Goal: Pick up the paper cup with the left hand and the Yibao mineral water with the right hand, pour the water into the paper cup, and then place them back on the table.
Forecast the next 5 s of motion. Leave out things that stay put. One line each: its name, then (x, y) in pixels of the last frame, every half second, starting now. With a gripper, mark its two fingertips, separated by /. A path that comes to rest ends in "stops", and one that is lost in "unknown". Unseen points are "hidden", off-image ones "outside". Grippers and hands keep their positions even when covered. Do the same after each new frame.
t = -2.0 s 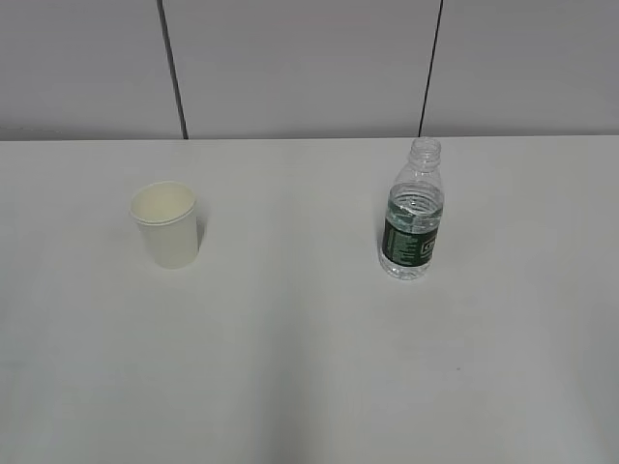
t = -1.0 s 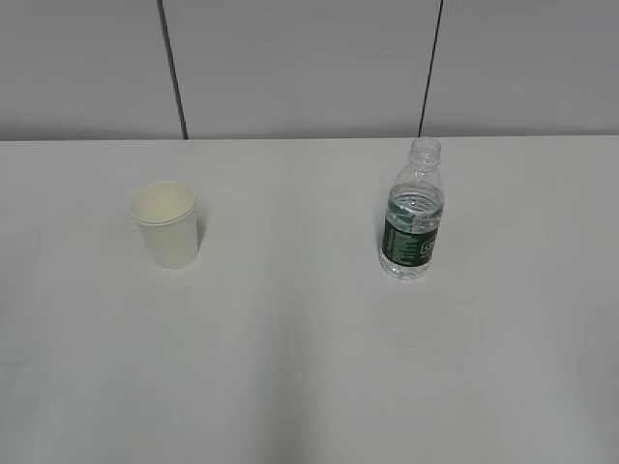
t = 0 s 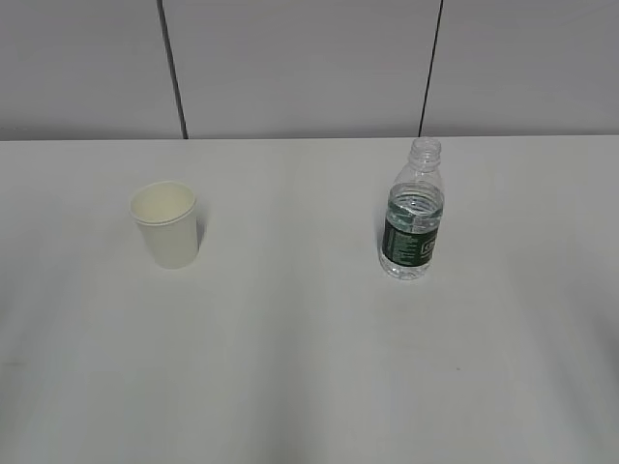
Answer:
robot's left gripper: outside outside outside outside outside/(7, 166) (52, 190)/(80, 196) (96, 228)/(122, 235) (107, 272)/(146, 282) (130, 240)/(167, 252) (150, 230)/(185, 242) (161, 221)/(196, 232)
robot's right gripper: outside outside outside outside (600, 169)/outside (558, 155)/(614, 144) (525, 160)/(576, 151) (500, 191)/(548, 182) (493, 209)/(540, 199) (492, 212)/(538, 203) (492, 213)/(538, 204)

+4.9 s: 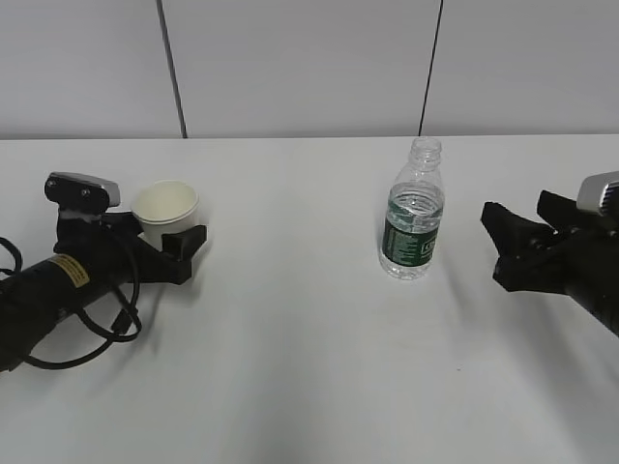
white paper cup: (169, 222) (167, 221) (170, 222) (171, 222) (174, 223) (192, 233) (213, 244) (235, 256) (266, 268) (294, 276) (306, 274)
clear water bottle with green label: (413, 214) (413, 214) (413, 214) (413, 214) (412, 212) (409, 211) (406, 211) (403, 210) (399, 207) (398, 196) (398, 183)
robot's left gripper: (162, 221)/(198, 233) (163, 222)/(193, 231) (166, 223)/(195, 232) (167, 223)/(196, 233) (170, 224)/(198, 234) (172, 224)/(200, 235) (185, 230)/(211, 243) (224, 247)/(248, 265) (275, 268)/(297, 291) (294, 278)/(317, 302) (304, 264)/(327, 287)
robot's right gripper: (492, 213)/(538, 204) (492, 213)/(538, 204) (462, 244)/(507, 233) (420, 253)/(469, 241) (393, 233)/(438, 223) (380, 225)/(422, 215) (386, 223)/(418, 215) (378, 229)/(409, 214) (374, 224)/(404, 204) (375, 210)/(404, 182) (378, 191)/(404, 157)

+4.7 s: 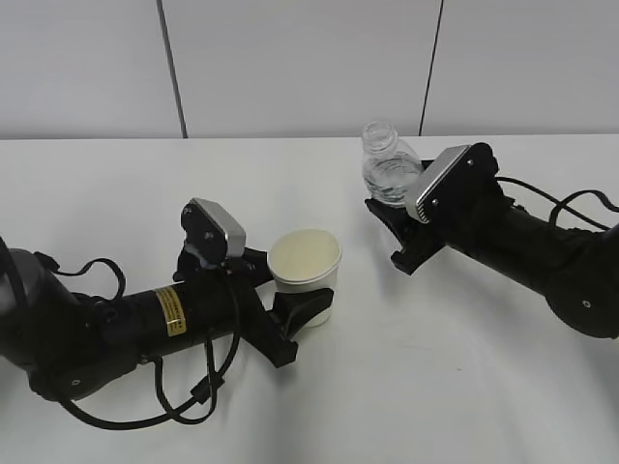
white paper cup: (305, 277) (306, 271) (309, 265) stops
clear water bottle with green label: (399, 188) (397, 180) (395, 174) (392, 172) (387, 172) (382, 171) (382, 170) (383, 169) (385, 168) stops
robot's left gripper: (301, 272)/(324, 296) (304, 263)/(327, 285) (306, 257)/(330, 279) (310, 259)/(334, 282) stops
robot's right gripper: (375, 210)/(404, 182) (380, 191)/(402, 154) (381, 185)/(399, 145) (383, 184)/(396, 143) (384, 179)/(394, 137) (377, 180)/(382, 139) (380, 178)/(384, 137) (384, 176)/(386, 136) (387, 174)/(388, 135) (388, 173)/(389, 134) (392, 171)/(394, 132)

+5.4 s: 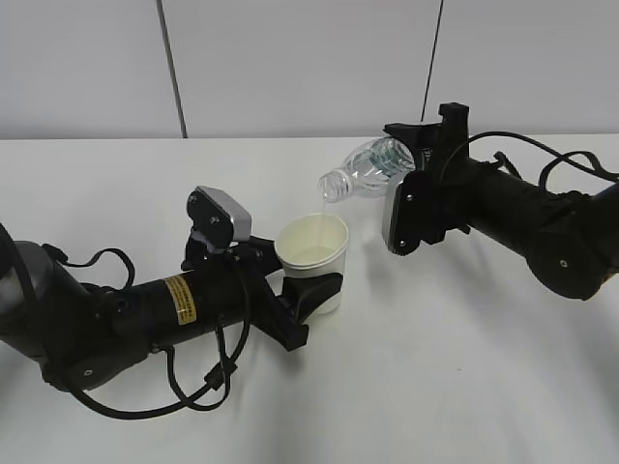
white paper cup: (312, 263) (310, 262) (310, 262) (310, 262) (309, 260) (268, 238) (231, 228) (196, 221) (165, 215) (161, 214) (158, 213)
clear water bottle with green label: (390, 164) (392, 169) (399, 169) (407, 165) (422, 169) (428, 166) stops
robot's left gripper: (309, 259)/(333, 281) (308, 258)/(332, 280) (307, 258)/(332, 279) (307, 257)/(331, 278) (306, 256)/(331, 277) (269, 236)/(293, 253) (218, 223)/(243, 237) (184, 221)/(210, 233) (160, 213)/(187, 225) (157, 213)/(184, 224) (144, 211)/(182, 224)
robot's right gripper: (391, 171)/(396, 131) (389, 176)/(401, 135) (386, 181)/(411, 146) (387, 184)/(418, 159) (399, 193)/(434, 176) (402, 190)/(437, 175) (401, 185)/(437, 172) stops

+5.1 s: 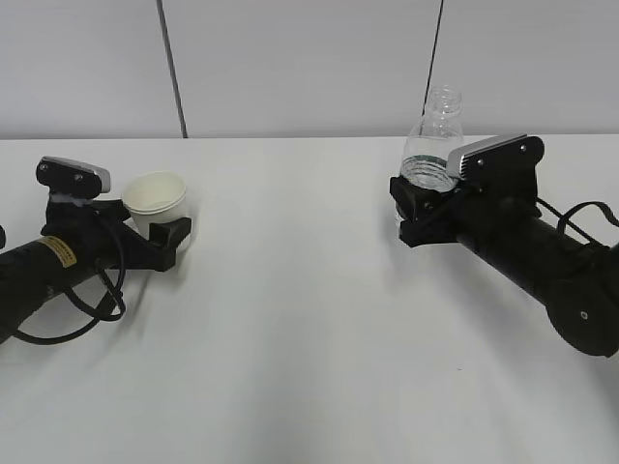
clear water bottle with green label: (430, 163) (427, 189) (430, 186) (428, 188) (426, 197) stops
robot's left gripper: (144, 211)/(182, 224) (144, 210)/(182, 223) (146, 211)/(183, 224) (148, 211)/(184, 225) (148, 211)/(184, 225) (148, 212)/(184, 225) (148, 212)/(184, 225) (149, 212)/(184, 225) (148, 210)/(184, 224) (145, 203)/(183, 215) (137, 179)/(177, 191)
robot's right gripper: (401, 184)/(436, 172) (400, 211)/(435, 199) (403, 200)/(438, 189) (402, 204)/(436, 194) (400, 211)/(435, 202) (400, 212)/(435, 203) (401, 212)/(435, 203) (393, 219)/(437, 207) (393, 215)/(439, 203) (395, 206)/(441, 194) (397, 197)/(443, 186)

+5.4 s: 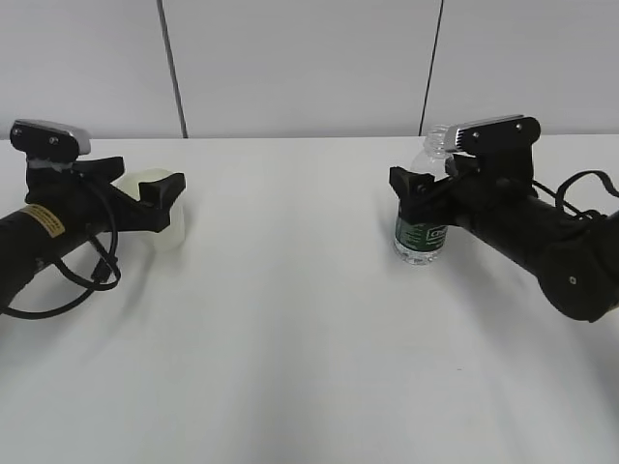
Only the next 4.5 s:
robot's left gripper: (135, 169)/(175, 180) (143, 163)/(182, 176) (129, 122)/(171, 135) (108, 96)/(151, 105) (78, 55)/(124, 56) (60, 43)/(106, 42) (47, 79)/(94, 78) (35, 112)/(84, 111) (30, 123)/(80, 123) (21, 140)/(71, 141)
robot's right gripper: (399, 177)/(446, 166) (403, 151)/(451, 140) (411, 116)/(459, 105) (405, 84)/(452, 74) (413, 3)/outside (450, 3)/outside (463, 13)/(518, 3) (494, 52)/(550, 43) (514, 58)/(574, 53) (523, 49)/(583, 51)

